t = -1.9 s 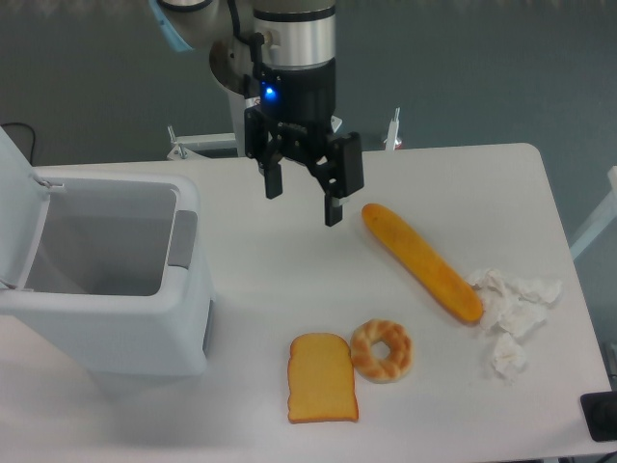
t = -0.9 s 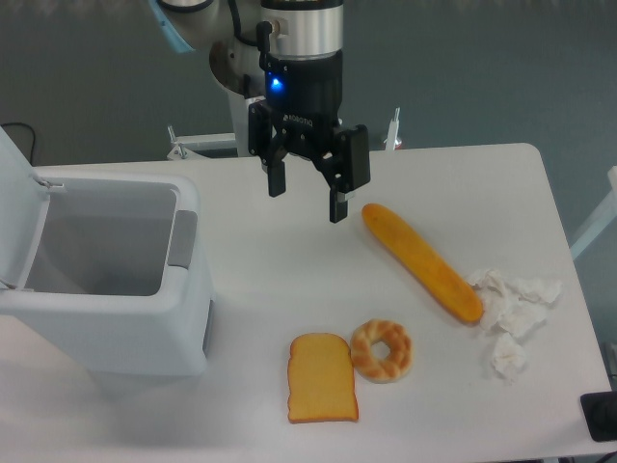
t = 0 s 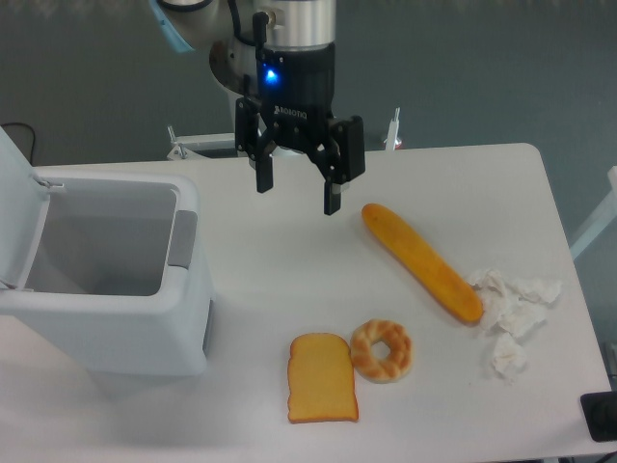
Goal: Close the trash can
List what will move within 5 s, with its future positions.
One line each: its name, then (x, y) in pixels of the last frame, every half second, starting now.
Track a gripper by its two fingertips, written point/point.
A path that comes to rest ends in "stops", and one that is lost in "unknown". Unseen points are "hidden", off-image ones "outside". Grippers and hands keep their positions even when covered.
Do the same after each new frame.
gripper: (330, 210)/(268, 190) (329, 201)/(259, 186) (326, 196)/(252, 185) (325, 172)/(244, 169) (232, 153)/(145, 137) (144, 129)/(53, 101) (54, 76)/outside outside outside outside outside

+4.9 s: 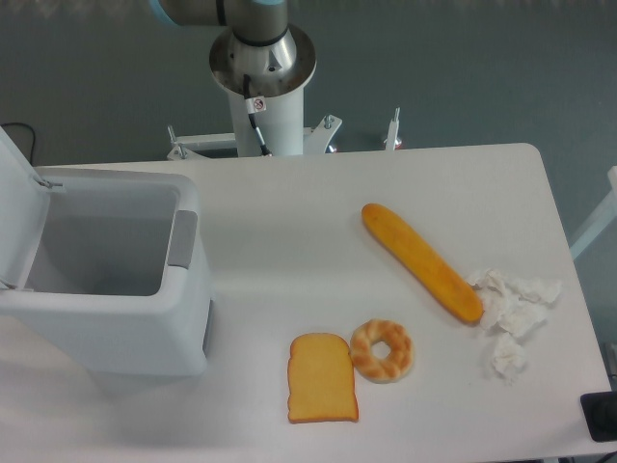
white trash can lid: (6, 205) (8, 202) (18, 201) (39, 205) (62, 217) (73, 225) (82, 231) (85, 233) stops
gripper: outside outside outside outside (45, 214)/outside (90, 231)/(23, 182) (101, 236)/(37, 187) (114, 247)/(53, 199) (122, 244)/(60, 198) (127, 240)/(64, 196) (128, 241)/(66, 197)

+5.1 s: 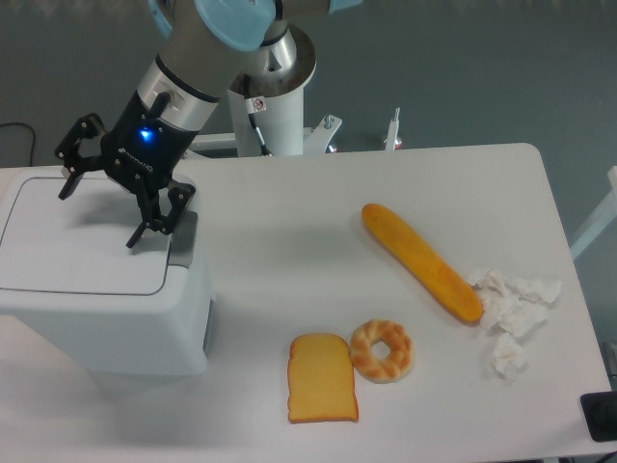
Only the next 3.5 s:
gripper: (129, 241)/(67, 197) (131, 240)/(69, 196) (132, 239)/(69, 194) (140, 236)/(76, 192) (229, 213)/(157, 174) (322, 200)/(243, 170) (412, 199)/(337, 182) (474, 182)/(408, 168)

